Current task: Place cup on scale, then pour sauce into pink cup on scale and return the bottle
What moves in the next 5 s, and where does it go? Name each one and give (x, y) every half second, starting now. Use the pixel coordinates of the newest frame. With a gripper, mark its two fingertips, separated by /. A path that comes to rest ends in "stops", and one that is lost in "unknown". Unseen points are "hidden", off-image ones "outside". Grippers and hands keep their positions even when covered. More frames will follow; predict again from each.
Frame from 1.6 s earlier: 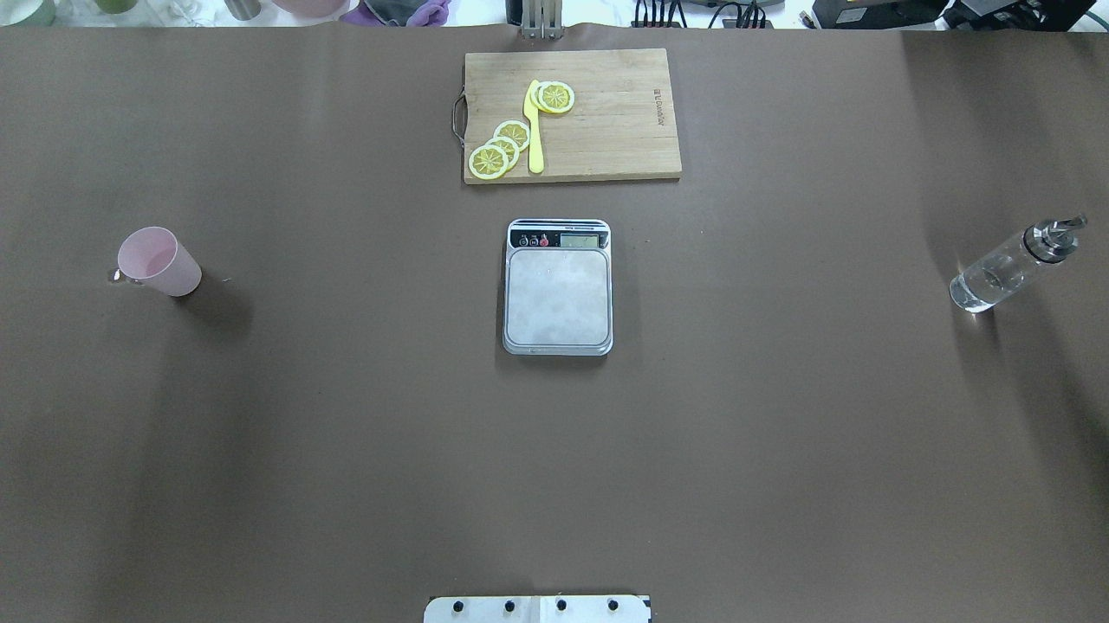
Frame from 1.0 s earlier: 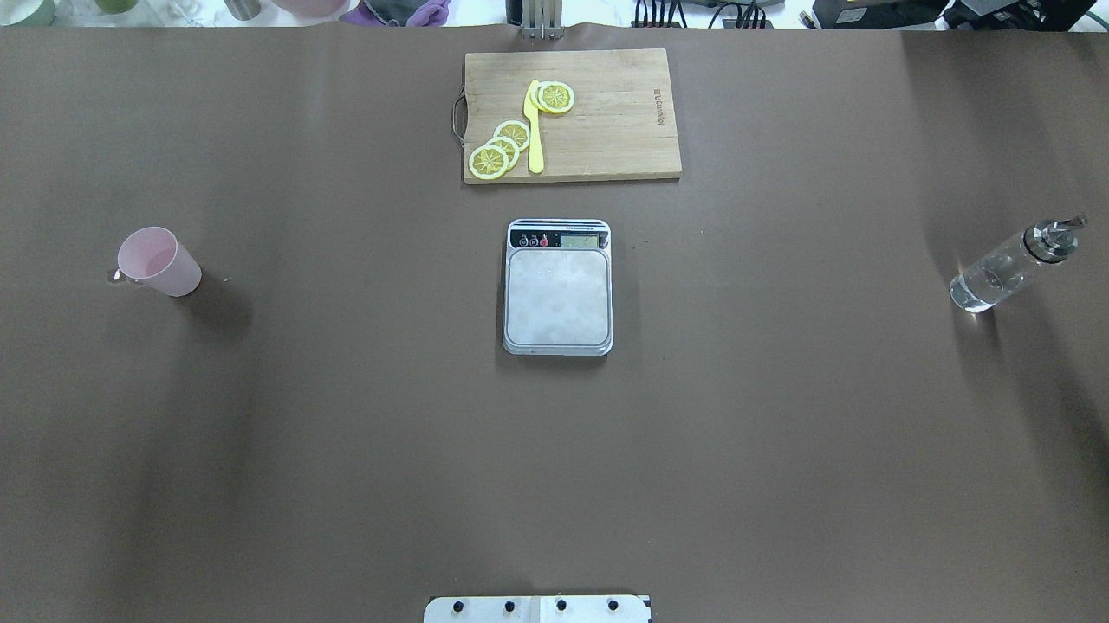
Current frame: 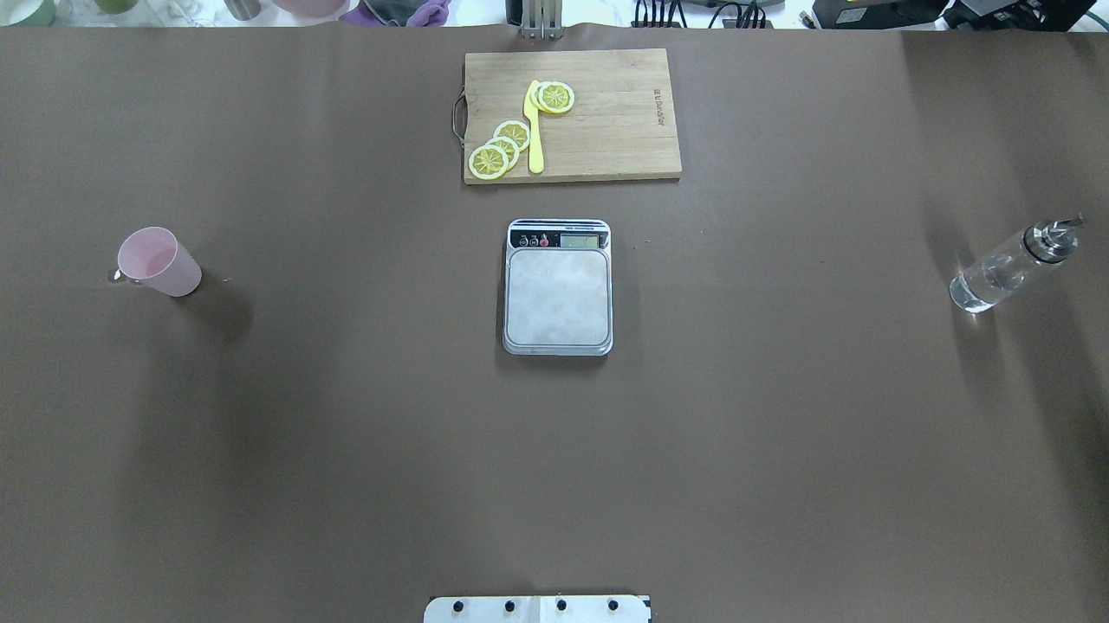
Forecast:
pink plastic cup: (159, 261) (159, 261) (159, 261) (159, 261) (159, 261) (160, 262) (162, 262) (165, 261) (183, 243) (204, 226) (237, 213)
robot's left gripper: outside (17, 212)/(89, 206) (55, 234)/(124, 230) (69, 240)/(130, 236) (93, 257)/(141, 253) (105, 264)/(147, 262) (113, 266)/(147, 264) (132, 264)/(134, 264) (146, 251)/(148, 251) (171, 226)/(173, 226) (205, 214)/(208, 213)
robot's right gripper: outside outside outside outside outside (1087, 250)/outside (1073, 255)/(1094, 218) (1083, 278)/(1103, 238) (1085, 281)/(1104, 235) (1071, 282)/(1088, 230) (1052, 286)/(1068, 234)

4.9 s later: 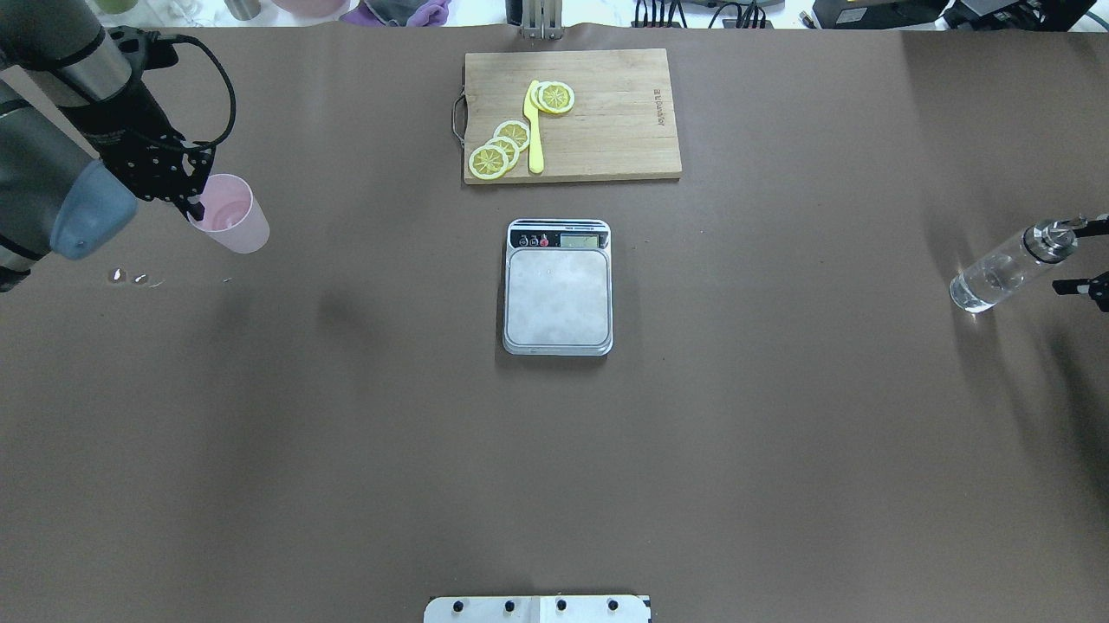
pink plastic cup: (230, 213) (297, 211) (360, 212) (419, 219) (477, 226) (514, 234) (537, 244) (561, 256) (575, 263) (582, 267) (583, 269)
clear glass bottle with metal spout: (1014, 267) (1014, 267) (1014, 266) (1013, 266) (1012, 265) (1010, 265) (1006, 265) (990, 250) (939, 218) (867, 180) (812, 172)
robot's left gripper: (200, 215)/(202, 215) (264, 209)/(266, 209) (337, 221)/(338, 221) (404, 226)/(406, 225) (455, 231)/(457, 231) (489, 245)/(491, 244) (515, 255)/(517, 254) (535, 264)/(536, 263) (556, 275)/(558, 274) stops
robot's right gripper: (1054, 286)/(1069, 233) (1040, 288)/(1054, 236) (1030, 286)/(1045, 233) (1014, 283)/(1029, 232) (1004, 284)/(1018, 234) (998, 285)/(1010, 238) (989, 283)/(999, 246) (975, 270)/(985, 235) (927, 226)/(939, 194) (840, 187)/(859, 159) (795, 174)/(819, 147)

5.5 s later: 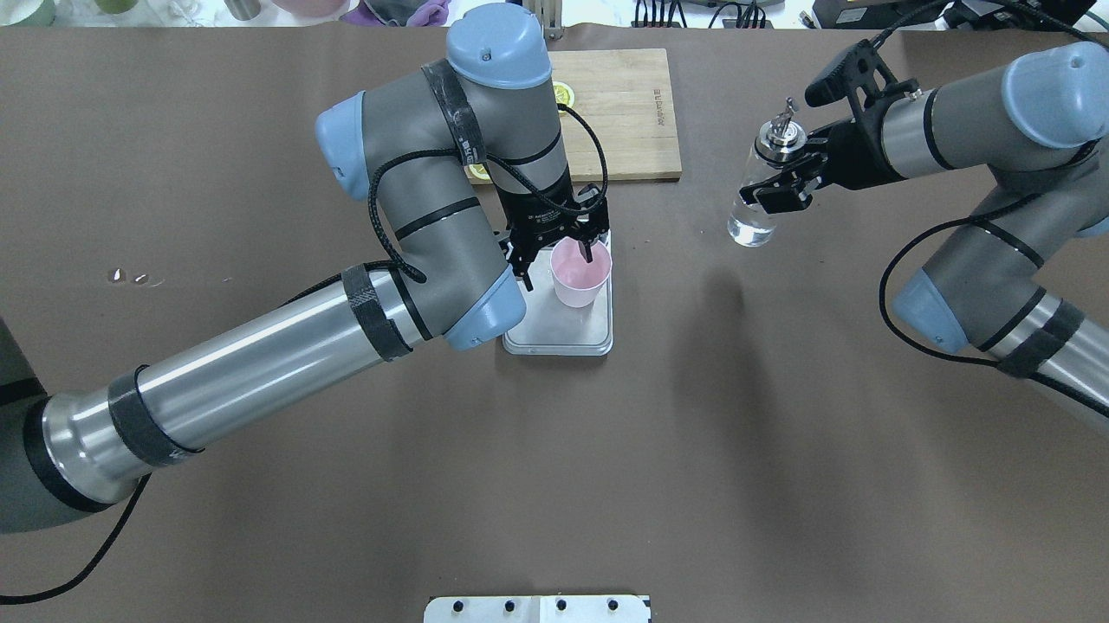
clear glass bottle with metal spout: (766, 180) (741, 199) (724, 224) (719, 235) (712, 244) (709, 251) (710, 244) (706, 237) (687, 252) (677, 256) (670, 256)
robot's left gripper: (532, 281)/(579, 259) (500, 262)/(562, 233) (432, 236)/(498, 207) (338, 218)/(406, 191) (226, 183)/(301, 166) (131, 161)/(208, 154) (39, 151)/(118, 152) outside/(45, 149) outside outside outside
robot's right gripper: (746, 194)/(772, 165) (717, 214)/(746, 182) (701, 240)/(729, 206) (698, 255)/(723, 214) (685, 266)/(708, 223) (687, 272)/(710, 229) (693, 261)/(716, 217) (685, 251)/(707, 207) (668, 269)/(689, 226) (669, 278)/(689, 234) (676, 277)/(696, 233)

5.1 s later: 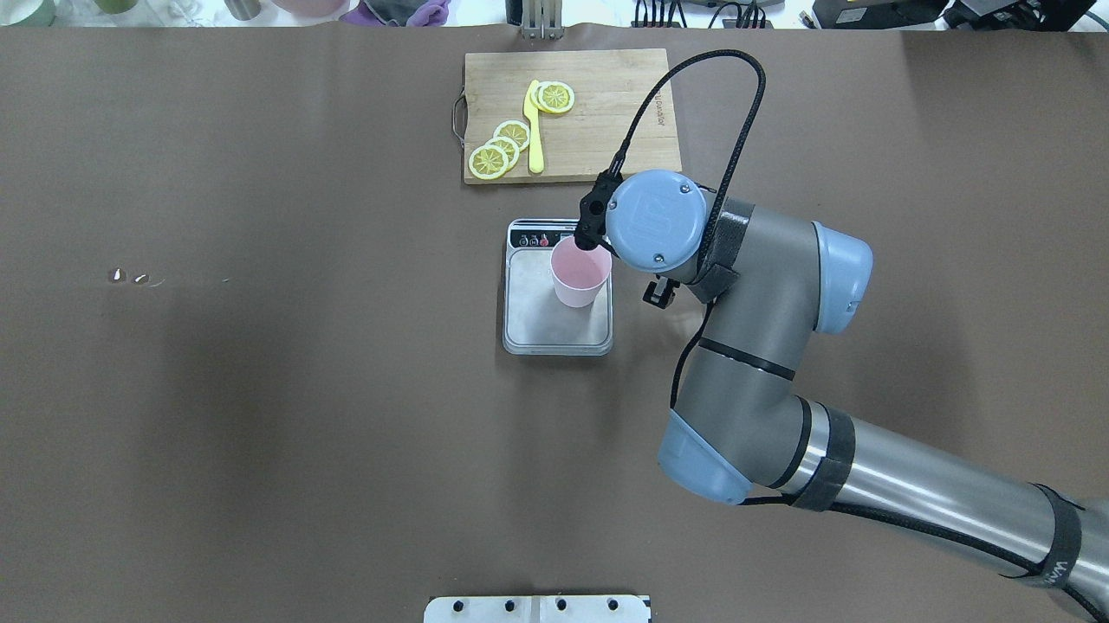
clear glass bottle with metal spout: (669, 256) (669, 262) (669, 267) hidden hidden hidden (691, 265) stops
robot's right gripper: (676, 277)/(695, 233) (666, 281)/(685, 237) (670, 295)/(687, 251) (679, 298)/(695, 254) (693, 297)/(709, 251) (707, 293)/(721, 246) (698, 287)/(712, 239) stops

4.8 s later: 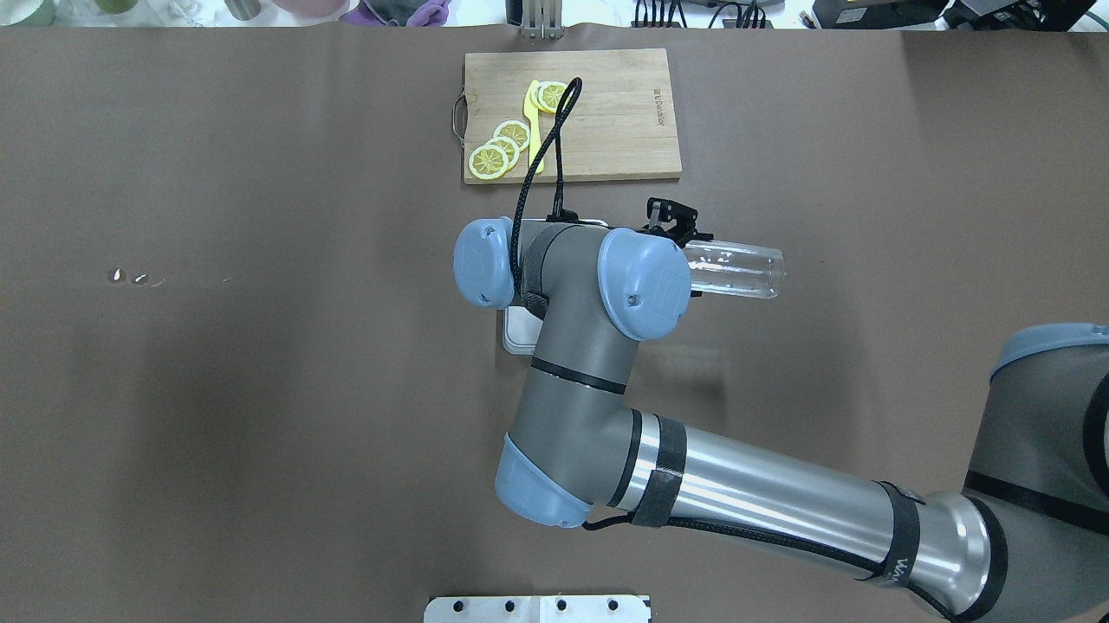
clear glass bottle with metal spout: (690, 265) (685, 266) (682, 269) (688, 273) (689, 274) (694, 272) (706, 263) (716, 248) hidden (821, 218) (885, 225)
robot's right gripper: (696, 290)/(705, 241) (693, 292)/(700, 243) (687, 294)/(694, 245) (695, 298)/(700, 248) (698, 302)/(702, 252) (697, 298)/(702, 248) (709, 291)/(717, 240) (711, 271)/(723, 219) (746, 222)/(768, 172) (784, 225)/(811, 178) (856, 246)/(887, 204)

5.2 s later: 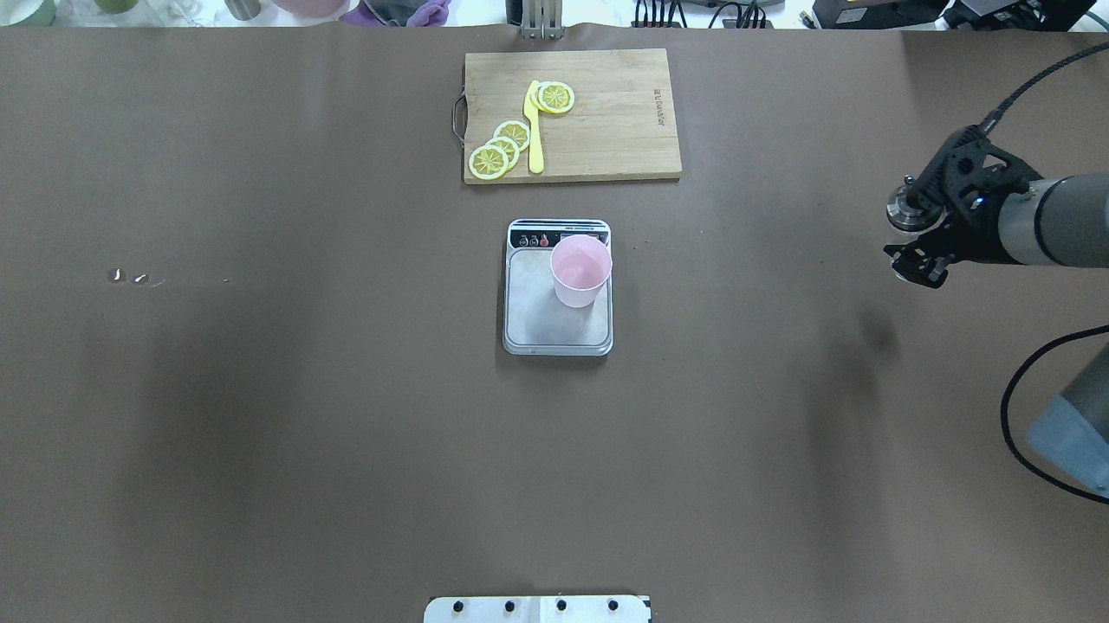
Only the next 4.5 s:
clear glass bottle with metal spout: (915, 228) (1000, 239) (1031, 247) (1034, 244) (1021, 231) (1010, 222) (1004, 233) (997, 248) stops
robot's right gripper: (896, 251)/(927, 211) (972, 256)/(1003, 222) (1002, 264)/(1032, 232) (1008, 259)/(1037, 229) (997, 244)/(1026, 216) (982, 228)/(1011, 203) (979, 241)/(1007, 219) (972, 256)/(999, 236) stops

